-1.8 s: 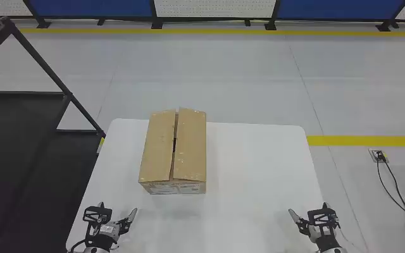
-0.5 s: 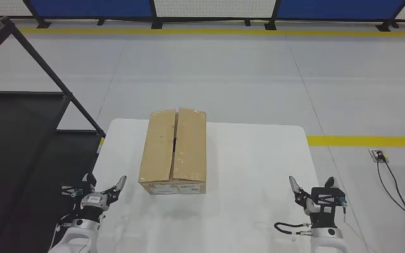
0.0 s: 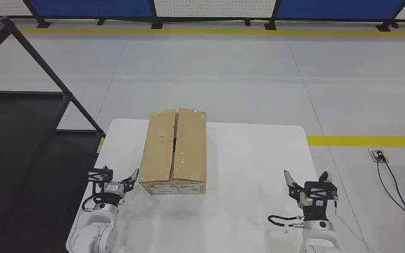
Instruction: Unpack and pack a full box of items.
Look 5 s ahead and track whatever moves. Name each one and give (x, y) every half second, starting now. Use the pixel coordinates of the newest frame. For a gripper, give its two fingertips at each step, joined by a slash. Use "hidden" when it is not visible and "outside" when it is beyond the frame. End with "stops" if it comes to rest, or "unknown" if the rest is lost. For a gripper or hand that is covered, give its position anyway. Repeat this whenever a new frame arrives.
brown cardboard box: (174, 153) (181, 152) (187, 151) (190, 150) (192, 149) (192, 148) (192, 148) (193, 150) (195, 154) (202, 160) (209, 165)
robot's left gripper: (103, 168)/(140, 170) (121, 168)/(156, 172) (135, 168)/(169, 176) (137, 168)/(171, 177) (149, 168)/(182, 180) (152, 167)/(185, 180) (118, 171)/(154, 174) (98, 172)/(136, 172) stops
robot's right gripper: (282, 172)/(328, 174) (286, 168)/(335, 173) (257, 172)/(301, 161) (245, 176)/(285, 160) (215, 179)/(242, 152) (212, 165)/(238, 142) (212, 155)/(226, 141) (215, 147)/(215, 147) (224, 154)/(224, 154) (231, 163)/(232, 162) (243, 163)/(243, 163)

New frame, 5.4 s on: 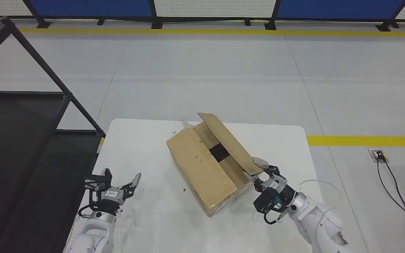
brown cardboard box: (213, 166) (213, 166) (213, 166) (213, 166) (215, 167) (217, 168) (217, 168) (217, 168) (217, 166) (218, 160) (220, 155)
robot's left gripper: (104, 170)/(142, 175) (104, 153)/(142, 156) (117, 141)/(151, 147) (128, 128)/(160, 136) (148, 126)/(176, 142) (148, 130)/(175, 146) (140, 131)/(169, 144) (138, 128)/(168, 137) (141, 127)/(171, 137) (145, 126)/(174, 137) (151, 129)/(179, 142)
robot's right gripper: (242, 172)/(255, 156) (242, 199)/(277, 164) (244, 210)/(279, 177) (244, 217)/(276, 184) (246, 233)/(276, 199) (243, 226)/(270, 191) (239, 228)/(267, 195) (223, 228)/(251, 196) (210, 215)/(245, 195) (217, 204)/(254, 188) (230, 195)/(266, 179)

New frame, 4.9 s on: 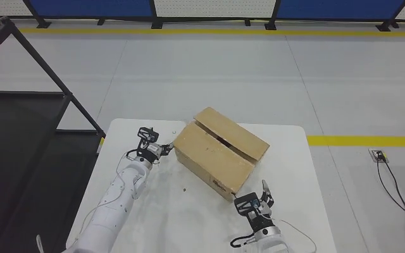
brown cardboard box: (220, 154) (223, 156) (223, 158) (224, 159) (226, 161) (228, 163) (228, 165) (228, 171) stops
clear tape strip: (191, 124) (189, 126) (188, 128) (189, 130) (189, 131) stops
robot's left gripper: (150, 128)/(178, 142) (155, 130)/(182, 146) (154, 135)/(181, 152) (155, 136)/(182, 154) (157, 139)/(185, 159) (163, 143)/(189, 165) (163, 144)/(189, 168) (163, 143)/(188, 169) (164, 147)/(186, 174) (168, 155)/(188, 184) (167, 151)/(189, 178)
robot's right gripper: (230, 195)/(266, 181) (233, 200)/(264, 176) (241, 188)/(270, 167) (245, 183)/(269, 165) (261, 164)/(272, 158) (262, 176)/(266, 165) (259, 209)/(256, 179) (256, 234)/(254, 197) (255, 235)/(254, 200) (253, 197)/(253, 177) (257, 173)/(256, 168)

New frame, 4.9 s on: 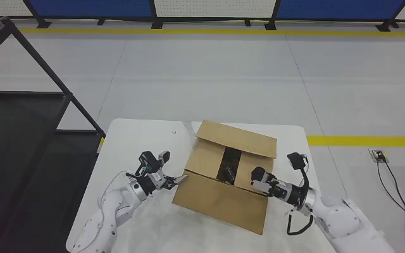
brown cardboard box: (228, 171) (228, 171) (228, 171) (229, 170) (229, 168) (229, 166) (229, 165) (229, 165) (229, 165) (220, 164) (216, 164)
small black item: (230, 175) (230, 175) (230, 175) (230, 175) (230, 175) (230, 175) (230, 175) (230, 175) (230, 175) (225, 175) (220, 174)
clear tape strip: (190, 134) (190, 134) (190, 134) (190, 134) (190, 134) (190, 134) (190, 134) (190, 134) (190, 134) (185, 137) (179, 139)
robot's left gripper: (166, 151)/(188, 177) (169, 152)/(191, 179) (169, 151)/(191, 178) (168, 145)/(192, 170) (171, 147)/(194, 173) (172, 151)/(195, 177) (172, 151)/(194, 178) (150, 140)/(178, 157) (146, 138)/(175, 151) (140, 141)/(169, 152) (146, 151)/(173, 169)
robot's right gripper: (253, 184)/(253, 172) (263, 155)/(263, 163) (267, 139)/(265, 148) (266, 138)/(266, 147) (261, 119)/(262, 132) (265, 104)/(267, 122) (262, 103)/(266, 123) (280, 102)/(275, 120) (290, 123)/(283, 140) (270, 123)/(266, 141) (268, 115)/(263, 133)

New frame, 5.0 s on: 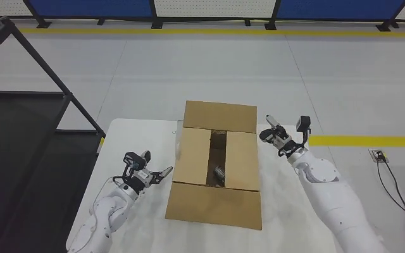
clear tape strip: (179, 139) (179, 139) (179, 139) (178, 139) (170, 135) (163, 137) (158, 144) (153, 150) (146, 156) (142, 160) (139, 165)
robot's left gripper: (146, 151)/(173, 169) (134, 138)/(165, 152) (150, 129)/(175, 148) (156, 123)/(182, 142) (143, 119)/(174, 133) (129, 124)/(163, 133) (115, 134)/(151, 137) (93, 146)/(131, 143) (77, 164)/(116, 155) (74, 175)/(112, 161) (68, 187)/(106, 171)
robot's right gripper: (268, 115)/(263, 133) (289, 117)/(276, 132) (310, 126)/(292, 139) (316, 130)/(297, 143) (309, 127)/(292, 141) (304, 122)/(289, 137) (301, 119)/(286, 133) (300, 116)/(285, 130) (295, 113)/(281, 128) (292, 112)/(279, 127) (292, 111)/(279, 126)

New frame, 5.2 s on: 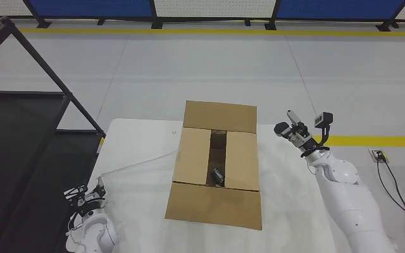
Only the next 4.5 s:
clear tape strip: (138, 167) (142, 167) (146, 168) (149, 168) (150, 167) (151, 167) (151, 166) (152, 164) hidden hidden
robot's left gripper: (64, 194)/(102, 177) (58, 210)/(95, 188) (40, 196)/(83, 172) (97, 143)/(140, 154) (97, 142)/(139, 150) (103, 148)/(139, 160) (127, 152)/(160, 170) (151, 159)/(181, 187) (145, 150)/(181, 168) (115, 152)/(153, 158)
robot's right gripper: (290, 111)/(277, 126) (283, 108)/(272, 123) (270, 113)/(260, 128) (252, 130)/(254, 140) (237, 137)/(241, 146) (206, 147)/(218, 156) (193, 148)/(205, 157) (187, 136)/(194, 146) (176, 140)/(182, 149) (186, 134)/(189, 142)

